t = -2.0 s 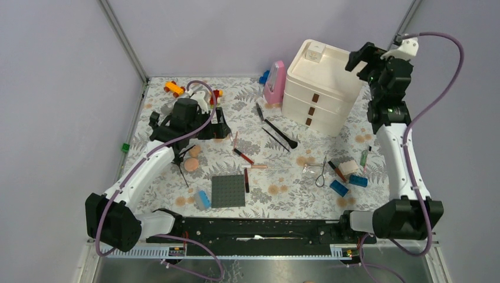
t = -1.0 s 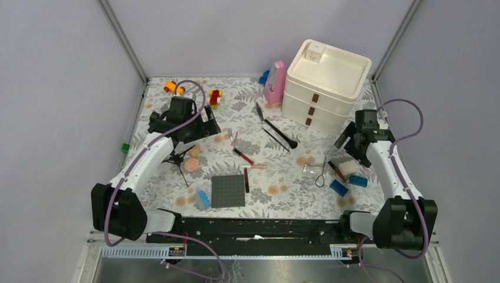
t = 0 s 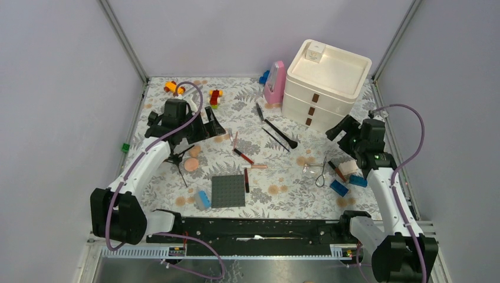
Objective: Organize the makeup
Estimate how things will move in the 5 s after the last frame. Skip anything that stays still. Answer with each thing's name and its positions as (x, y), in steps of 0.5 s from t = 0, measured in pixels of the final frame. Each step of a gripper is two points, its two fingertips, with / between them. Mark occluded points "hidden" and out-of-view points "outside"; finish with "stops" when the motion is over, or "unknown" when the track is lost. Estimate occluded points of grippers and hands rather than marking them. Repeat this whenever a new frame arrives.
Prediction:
robot's left gripper: (207, 137)/(225, 131) (237, 139)/(256, 142) (273, 129)/(291, 133) (294, 111)/(310, 116) (300, 104)/(317, 111) (302, 100)/(320, 107) (303, 98)/(320, 105) (305, 97)/(320, 103) (310, 99)/(316, 101) (313, 101)/(315, 102) (312, 103)/(314, 104)
robot's right gripper: (327, 132)/(343, 144) (332, 126)/(347, 137) (344, 129)/(362, 140) (357, 128)/(377, 140) (360, 132)/(381, 144) (361, 134)/(383, 145) stops

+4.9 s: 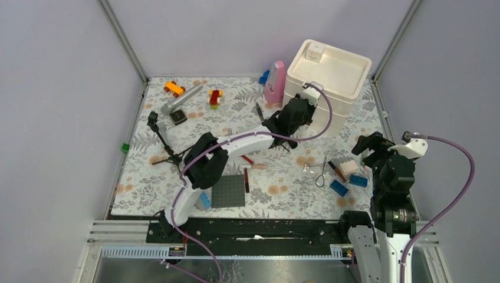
cream drawer with brown handle: (325, 84) (322, 90) (319, 95) (314, 102) (311, 107) (309, 109) (309, 109) (309, 109) (309, 109) (311, 108) (313, 107)
robot's left gripper: (313, 102)/(314, 103) (311, 106)/(312, 106) (306, 113)/(307, 113) (300, 120)/(301, 121) (299, 129)/(299, 129) (289, 132)/(299, 138) (270, 135)/(290, 146) (241, 139)/(265, 146) (231, 141)/(255, 145) (229, 144)/(252, 148) (224, 143)/(247, 143)
robot's right gripper: (362, 136)/(384, 147) (362, 136)/(384, 148) (362, 137)/(384, 149) (363, 137)/(385, 149) (361, 139)/(383, 151) (358, 140)/(380, 153) (352, 136)/(373, 148) (353, 103)/(373, 116) (355, 85)/(370, 95) (361, 84)/(364, 86) (367, 84)/(369, 86)

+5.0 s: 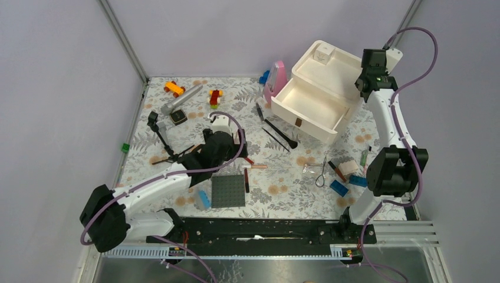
large black powder brush: (281, 134) (281, 134) (281, 134) (281, 134) (278, 137) (273, 141) (261, 154) (253, 162) stops
thin black makeup brush: (276, 139) (276, 139) (276, 139) (276, 139) (273, 140) (269, 142) (258, 155) (251, 163) stops
robot's left gripper: (224, 142)/(246, 143) (239, 131)/(260, 128) (264, 127)/(268, 125) (281, 110)/(281, 110) (286, 122)/(286, 122) (279, 131)/(279, 131) (264, 145)/(265, 145) (250, 149)/(251, 149) (211, 120)/(224, 117) (192, 131)/(206, 128) (182, 132)/(196, 128)
robot's right gripper: (368, 84)/(370, 86) (375, 77)/(385, 84) (404, 74)/(408, 77) (401, 89)/(405, 92) (400, 90)/(403, 93) (395, 97)/(399, 101) (388, 102)/(394, 107) (354, 90)/(364, 94) (263, 128)/(274, 123) (257, 148)/(268, 141) (249, 156)/(257, 148)

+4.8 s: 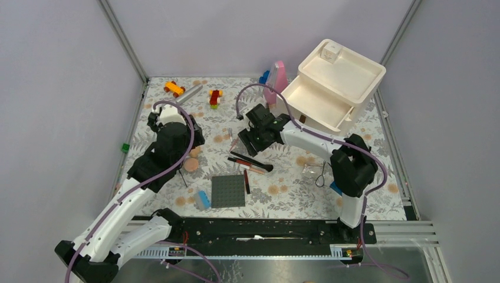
large black powder brush: (252, 161) (252, 161) (253, 161) (256, 159) (257, 145) hidden hidden hidden hidden hidden (316, 102)
robot's left gripper: (185, 132)/(200, 128) (180, 132)/(195, 128) (179, 132)/(194, 128) (179, 133)/(194, 128) (185, 132)/(201, 128) (183, 133)/(202, 129) (192, 131)/(211, 130) (193, 132)/(216, 131) (194, 132)/(217, 131) (189, 131)/(212, 129) (188, 131)/(212, 129)
robot's right gripper: (250, 153)/(260, 146) (247, 158)/(255, 151) (248, 161)/(255, 154) (252, 155)/(253, 154) (251, 133)/(251, 133) (282, 89)/(282, 89) (312, 91)/(312, 91) (308, 99)/(317, 87) (259, 122)/(269, 107) (253, 164)/(259, 156) (253, 167)/(258, 161)

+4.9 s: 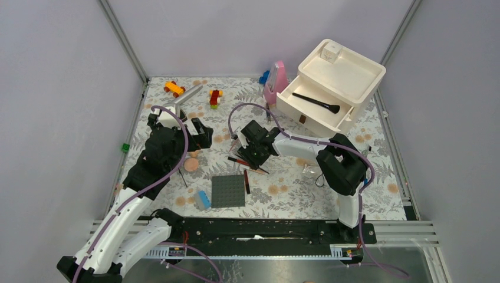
thin black makeup brush: (251, 163) (253, 162) (256, 159) (258, 159) (261, 159) (262, 159) (262, 158) (262, 158) (263, 157) (266, 148) (268, 138)
robot's right gripper: (252, 167)/(258, 161) (255, 164)/(260, 159) (258, 165)/(262, 161) (262, 163)/(263, 163) (266, 164)/(266, 164) (268, 156)/(268, 156) (261, 158)/(266, 153) (260, 157)/(264, 153) (261, 155)/(261, 155) (264, 151)/(264, 151) (270, 118)/(270, 118)

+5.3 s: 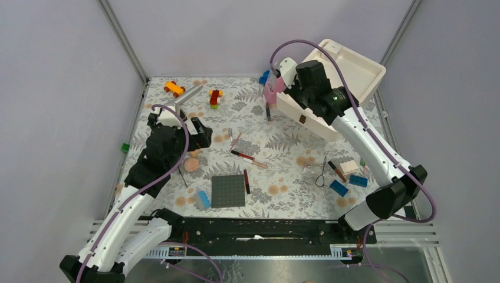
red lip gloss with black cap: (243, 156) (243, 156) (243, 156) (243, 156) (243, 156) (243, 156) (243, 156) (247, 157) (255, 158) (263, 157) (266, 153)
robot's right gripper: (301, 93)/(301, 93) (312, 95)/(317, 89) (302, 91)/(316, 80) (254, 108)/(267, 99) (242, 131)/(252, 130) (236, 129)/(245, 129) (236, 136)/(244, 135) (234, 140)/(242, 138) (239, 141)/(240, 141) (241, 142)/(241, 142) (243, 123)/(243, 123)

